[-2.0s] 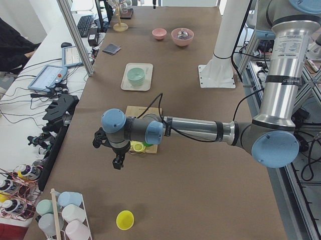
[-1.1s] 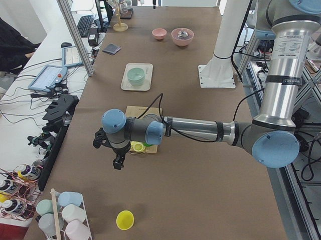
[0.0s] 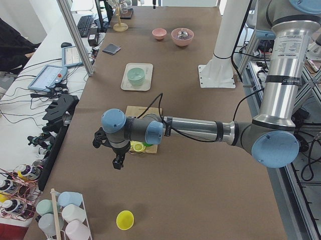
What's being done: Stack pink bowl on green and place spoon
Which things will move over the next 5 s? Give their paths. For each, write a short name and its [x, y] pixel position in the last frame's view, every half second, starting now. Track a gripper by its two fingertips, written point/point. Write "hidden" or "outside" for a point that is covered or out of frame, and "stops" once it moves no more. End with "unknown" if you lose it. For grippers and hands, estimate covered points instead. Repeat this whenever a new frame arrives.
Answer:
robot's left gripper: [121, 166]/[128, 149] [121, 166]/[128, 149] [122, 166]/[128, 149] [122, 166]/[128, 149] [121, 164]/[128, 148] [117, 159]/[125, 143] [113, 150]/[122, 135] [111, 144]/[121, 130] [112, 142]/[121, 128] stops
robot's right gripper: [154, 9]/[155, 6] [154, 9]/[155, 6] [154, 9]/[155, 6] [154, 9]/[155, 6] [154, 9]/[155, 6] [153, 9]/[154, 6] [152, 15]/[152, 12] [157, 24]/[157, 21] [160, 31]/[159, 28] [160, 33]/[160, 31] [160, 32]/[160, 32]

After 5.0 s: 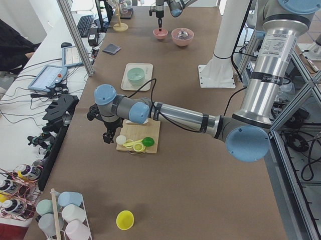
small pink bowl: [160, 34] [153, 33] [147, 32] [141, 31] [137, 31] [136, 31] [136, 31] [135, 32] [134, 35] [133, 43] [133, 52]
white spoon: [138, 121] [138, 121] [138, 121] [138, 121] [138, 121] [138, 121] [138, 121] [138, 120] [135, 114] stops
robot's left gripper: [112, 142]/[121, 128] [113, 134]/[120, 121] [121, 125]/[125, 112] [127, 122]/[130, 110] [131, 124]/[134, 113] [133, 127]/[135, 118] [133, 125]/[134, 121] [134, 121]/[134, 119] [131, 116]/[132, 114] [129, 114]/[130, 112] [129, 114]/[129, 111]
robot's right gripper: [160, 32]/[160, 32] [155, 31]/[155, 31] [148, 31]/[148, 31] [143, 30]/[143, 30] [139, 30]/[140, 30] [138, 31]/[139, 31] [138, 31]/[138, 31] [138, 31]/[138, 31] [137, 36]/[137, 36] [134, 47]/[135, 47] [135, 53]/[135, 53]

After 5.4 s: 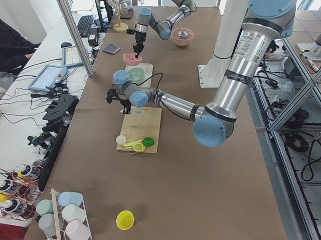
small pink bowl: [132, 59] [133, 62] [135, 64] [136, 66] [136, 67] [136, 67] [136, 70] stops
white spoon: [133, 112] [133, 112] [133, 112] [133, 113] [133, 113] [133, 113] [133, 113] [133, 111] [131, 96] [131, 81] [131, 70]
robot's left gripper: [129, 114]/[129, 112] [129, 114]/[129, 112] [129, 115]/[129, 113] [129, 115]/[129, 113] [129, 115]/[129, 113] [129, 115]/[129, 113] [129, 115]/[129, 113] [129, 115]/[129, 113] [127, 109]/[127, 107] [127, 83]/[128, 81] [127, 70]/[128, 68]
robot's right gripper: [136, 58]/[136, 58] [137, 61]/[138, 61] [139, 63]/[140, 63] [140, 65]/[141, 65] [140, 66]/[141, 65] [141, 66]/[141, 66] [141, 67]/[141, 67] [140, 67]/[142, 67] [137, 65]/[143, 64] [134, 61]/[141, 60] [136, 51]/[142, 50]

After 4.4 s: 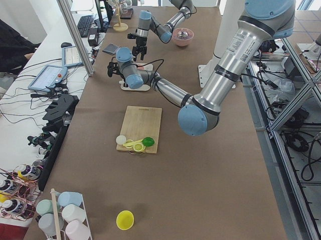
white spoon: [130, 83] [131, 72] [131, 67] [130, 76] hidden hidden hidden [130, 76] stops
robot's left gripper: [127, 86]/[127, 84] [127, 71]/[128, 69] [128, 66]/[129, 64] [127, 70]/[130, 60] [114, 91]/[119, 81] [104, 121]/[112, 111] [105, 145]/[114, 132] [114, 168]/[121, 152] [122, 174]/[128, 157] [131, 166]/[137, 149] [132, 165]/[137, 149]
robot's right gripper: [134, 62]/[141, 61] [136, 52]/[142, 51] [137, 49]/[142, 48] [135, 46]/[140, 45] [136, 34]/[139, 31] [146, 21]/[145, 15] [154, 11]/[152, 6] [155, 9]/[154, 4] stops

